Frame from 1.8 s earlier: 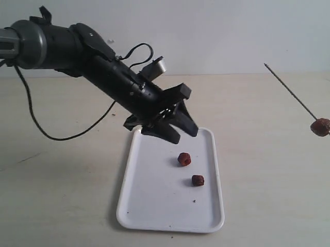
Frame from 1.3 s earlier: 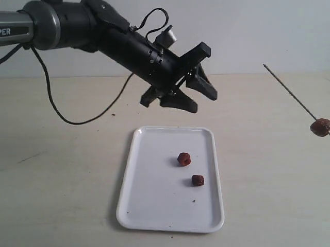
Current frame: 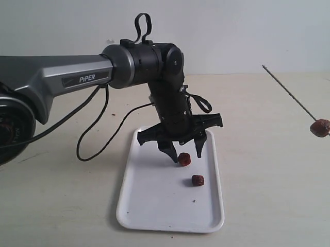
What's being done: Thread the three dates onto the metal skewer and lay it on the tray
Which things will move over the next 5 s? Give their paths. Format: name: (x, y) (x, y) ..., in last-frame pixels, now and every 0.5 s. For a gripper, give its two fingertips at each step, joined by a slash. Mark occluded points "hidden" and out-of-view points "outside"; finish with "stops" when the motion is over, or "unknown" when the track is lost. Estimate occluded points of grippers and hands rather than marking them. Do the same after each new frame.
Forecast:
dark red date: (184, 159) (184, 159) (185, 159) (185, 161) (185, 161) (182, 162) (180, 160) (182, 156) (181, 150) (181, 145) (181, 145)
left gripper: (176, 162)/(200, 157) (171, 163)/(193, 157) (177, 166)/(196, 161) (178, 169)/(195, 165) (176, 169)/(194, 165) (171, 168)/(190, 165) (168, 165)/(187, 162) (168, 158)/(187, 155) (165, 151)/(184, 150) (161, 145)/(180, 145) (163, 137)/(183, 143)

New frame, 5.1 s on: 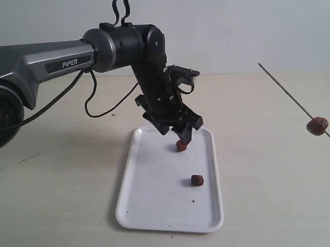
dark red date: (181, 145) (181, 145) (181, 145) hidden hidden hidden hidden hidden hidden (222, 69) (230, 54)
dark red date: (318, 126) (315, 129) (320, 128) (320, 128) (320, 128) (320, 128) (321, 126) (325, 120) (329, 114) (329, 145) (326, 146)
thin metal skewer: (294, 100) (293, 103) (296, 101) (296, 101) (296, 101) (296, 101) (297, 99) (301, 88) (306, 77) (302, 112) (296, 118)
left gripper: (164, 134)/(186, 143) (174, 135)/(182, 147) (181, 140)/(183, 150) (180, 144)/(181, 157) (180, 143)/(181, 153) (179, 143)/(179, 151) (179, 142)/(179, 149) (184, 136)/(188, 143) (190, 131)/(196, 137) (219, 77)/(229, 66) (228, 64)/(239, 49)

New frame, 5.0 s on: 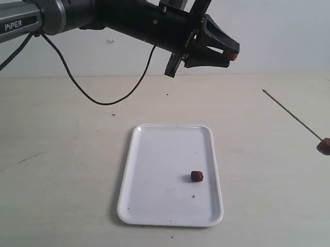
dark red date: (230, 54) (231, 94) (236, 80) (237, 74) (237, 75) (236, 76) (236, 76) (236, 76) (236, 76) (236, 76) (232, 70)
dark red date: (326, 146) (323, 138) (315, 144) (305, 138) (311, 134) (305, 136) (304, 133) (308, 132) (305, 135) (304, 135) (303, 132)
thin metal skewer: (296, 118) (294, 112) (289, 120) (286, 120) (290, 114) (287, 118) (288, 116) (289, 112) (287, 116) stops
left gripper: (228, 64)/(239, 49) (227, 103)/(241, 89) (233, 91)/(247, 75) (234, 84)/(249, 68) (234, 85)/(248, 68) (233, 86)/(247, 69) (233, 86)/(247, 69) (233, 86)/(247, 69) (233, 86)/(247, 69) (233, 86)/(247, 69) (228, 81)/(242, 64)

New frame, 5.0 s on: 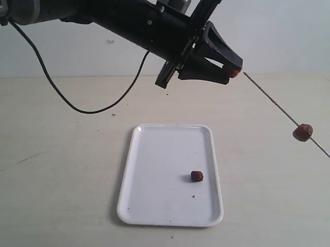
dark red date: (232, 70) (232, 70) (232, 70) (232, 67) (233, 65) (234, 65) (235, 64) (235, 63) (245, 65) (289, 70) hidden
dark red date: (303, 132) (303, 131) (293, 130) (289, 125) (279, 116) (263, 99) (249, 81) (244, 72) (254, 75) (299, 82) hidden
thin metal skewer: (287, 115) (287, 113) (283, 118) (281, 116) (278, 113) (271, 107) (264, 97) (261, 91) (270, 91) (291, 69) (310, 53)
left gripper: (228, 81)/(242, 64) (228, 81)/(242, 64) (228, 81)/(242, 64) (229, 78)/(242, 61) (230, 77)/(243, 59) (231, 77)/(245, 59) (232, 75)/(246, 57) (231, 76)/(248, 54) (227, 81)/(251, 53) (215, 83)/(240, 59) (190, 101)/(213, 95)
right gripper: outside outside outside outside outside (306, 157)/(312, 150) (288, 138)/(294, 132) (281, 127)/(287, 121) (289, 126)/(295, 121) outside outside

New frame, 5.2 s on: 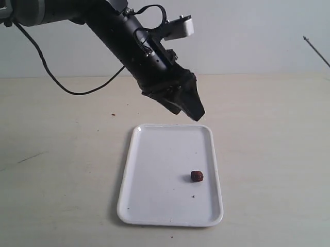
dark red date: hidden hidden (329, 107) (329, 107) hidden hidden (329, 104) (329, 103) (329, 100) stops
dark red date: (197, 176) (197, 176) (197, 176) (197, 176) (197, 176) (197, 176) (197, 176) (197, 176) (194, 175) (180, 173) (173, 173)
thin metal skewer: (317, 51) (313, 62) (310, 70) (311, 67) (313, 65) (313, 65) (312, 64) (312, 64) (311, 62) stops
white rectangular tray: (171, 175) (171, 175) (171, 175) (171, 175) (171, 175) (171, 175) (171, 175) (171, 175) (170, 175) (163, 173) (163, 173)
left gripper: (177, 112)/(200, 117) (181, 140)/(182, 144) (187, 161)/(178, 165) (190, 155)/(210, 160) (184, 153)/(214, 156) (183, 167)/(215, 163) (180, 178)/(212, 174) (180, 175)/(210, 173) (171, 178)/(201, 178) (160, 177)/(187, 178) (166, 177)/(181, 178)

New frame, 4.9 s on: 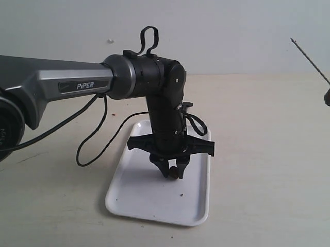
dark red date: (329, 98) (329, 98) (329, 98) (329, 103) (309, 133) (280, 167) (258, 169) (237, 157) (224, 148) (227, 150) (230, 148)
dark red date: (173, 172) (173, 174) (173, 174) hidden (164, 117) (180, 111) (180, 112) (177, 113) (178, 110) stops
dark red date: hidden hidden hidden hidden (320, 150) (297, 177) (272, 179) (250, 166) (236, 157) (238, 158) (241, 157)
thin metal skewer: (310, 61) (310, 61) (310, 61) (310, 66) (291, 113) (274, 160) (265, 172) (255, 167) (244, 160) (246, 162) (249, 160)
left gripper: (166, 177)/(181, 178) (165, 178)/(179, 180) (167, 178)/(177, 180) (170, 163)/(175, 168) (163, 123)/(165, 130) (181, 110)/(179, 118) (183, 110)/(178, 119) (181, 110)/(175, 119) (182, 108)/(176, 117) stops
right gripper: outside outside outside outside outside outside outside (301, 211)/(306, 204) (285, 201)/(289, 193) (288, 201)/(292, 194) (290, 198)/(294, 191)

